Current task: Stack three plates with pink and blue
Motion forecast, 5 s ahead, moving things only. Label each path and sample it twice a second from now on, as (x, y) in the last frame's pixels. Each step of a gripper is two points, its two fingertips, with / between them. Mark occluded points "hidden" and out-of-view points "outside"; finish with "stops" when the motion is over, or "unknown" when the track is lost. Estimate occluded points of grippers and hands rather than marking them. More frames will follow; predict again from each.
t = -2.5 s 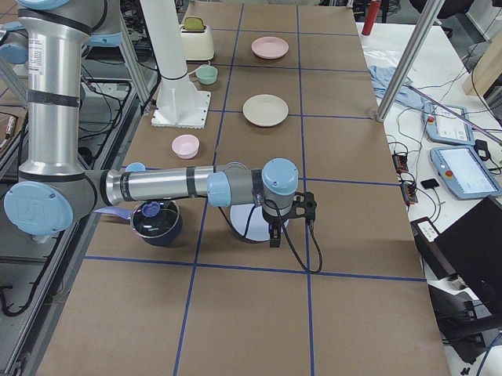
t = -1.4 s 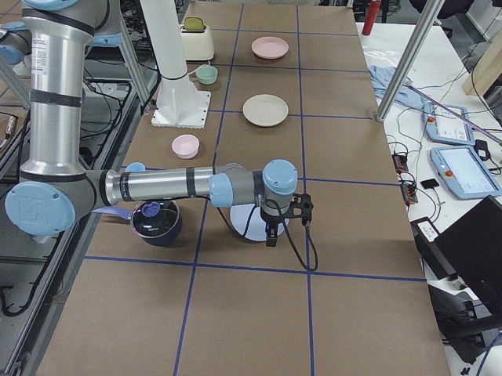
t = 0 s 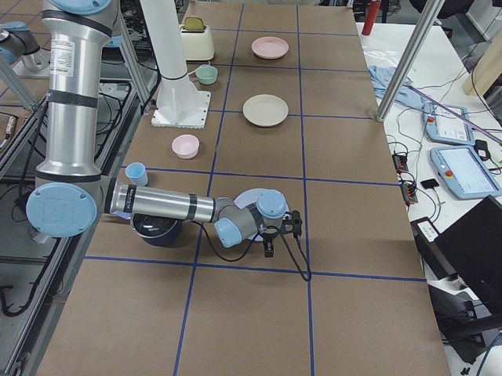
blue plate: (260, 215) (260, 215) (260, 215) (260, 215) (261, 215) (260, 212) (259, 208) (259, 205) (261, 200) (263, 196) (263, 195)
robot's left gripper: outside outside outside outside outside outside outside/(280, 2) (283, 9)/(280, 15) (277, 23)/(274, 28) (272, 31)/(269, 35) (272, 35)/(270, 38)
robot's right gripper: (266, 228)/(268, 251) (263, 227)/(265, 249) (262, 230)/(263, 250) (261, 239)/(261, 244) (260, 235)/(261, 247) (260, 235)/(260, 246) (259, 233)/(259, 234) (259, 227)/(259, 228) (261, 221)/(261, 222) (262, 216)/(262, 218) (262, 216)/(262, 217)

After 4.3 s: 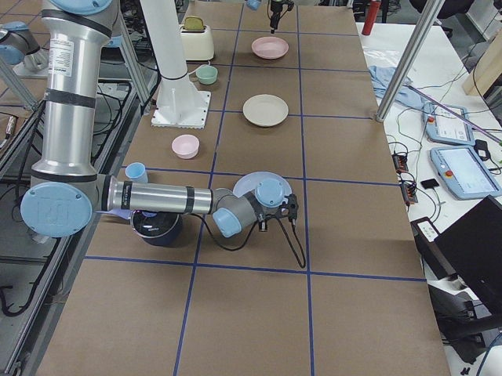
blue plate: (263, 197) (263, 196) (263, 195) (263, 194) (264, 189) (266, 184) (269, 179) (272, 173) (276, 168) (278, 163) (280, 159)
pink plate: (270, 47) (270, 48) (269, 48) (269, 49) (269, 51) (275, 59) (277, 71) (272, 87) (268, 103) (267, 106) (266, 108)
robot's left gripper: (273, 29)/(270, 33) (272, 34)/(270, 38) (272, 37)/(270, 39) (271, 39)/(270, 40) (271, 41)/(271, 41) (278, 44)/(278, 44) (274, 67)/(274, 67) (268, 84)/(268, 85) (268, 93)/(268, 93) stops
robot's right gripper: (262, 217)/(262, 218) (262, 216)/(262, 217) (262, 215)/(262, 217) (262, 215)/(262, 216) (263, 211)/(263, 213) (264, 207)/(264, 209) (268, 201)/(268, 202) (273, 194)/(273, 195) stops

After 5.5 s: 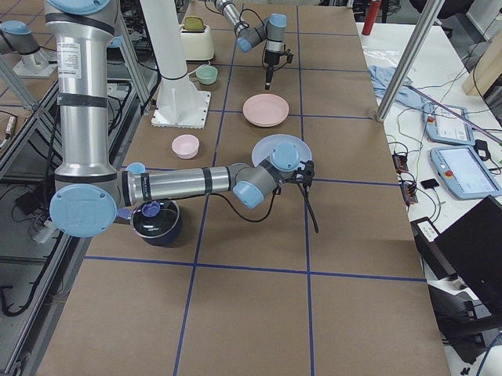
blue plate: (282, 155) (285, 134) (286, 115) (279, 104) (273, 102) (270, 101) (268, 102) (268, 103) (267, 105) stops
robot's left gripper: (267, 87)/(267, 91) (271, 71)/(270, 74) (277, 58)/(274, 62) (278, 55)/(275, 59) (278, 55)/(275, 60) (278, 55)/(275, 60) (278, 55)/(275, 59) (278, 55)/(275, 59) (280, 52)/(277, 56) (284, 32)/(278, 37) (288, 3)/(281, 9)
robot's right gripper: (278, 181)/(277, 182) (280, 157)/(280, 159) (277, 132)/(277, 133) (267, 120)/(267, 121) (262, 116)/(262, 116) (260, 116)/(260, 117) (259, 116)/(259, 117) (261, 113)/(257, 121) (271, 114)/(263, 130) (282, 151)/(278, 170) (282, 195)/(281, 219)

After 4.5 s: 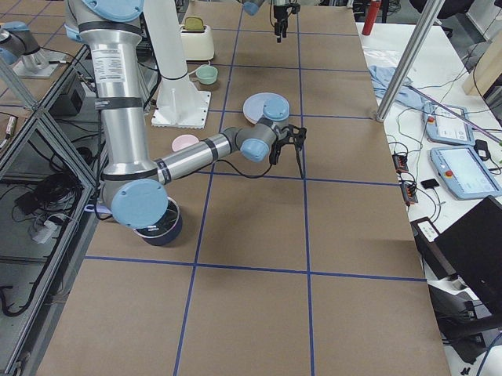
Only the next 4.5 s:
robot's left gripper: (284, 34)/(278, 38) (288, 4)/(281, 10) outside/(282, 0) outside outside stops
robot's right gripper: (282, 149)/(277, 169) (282, 194)/(281, 217) (278, 214)/(280, 240) (280, 218)/(282, 244) (282, 220)/(284, 246) stops

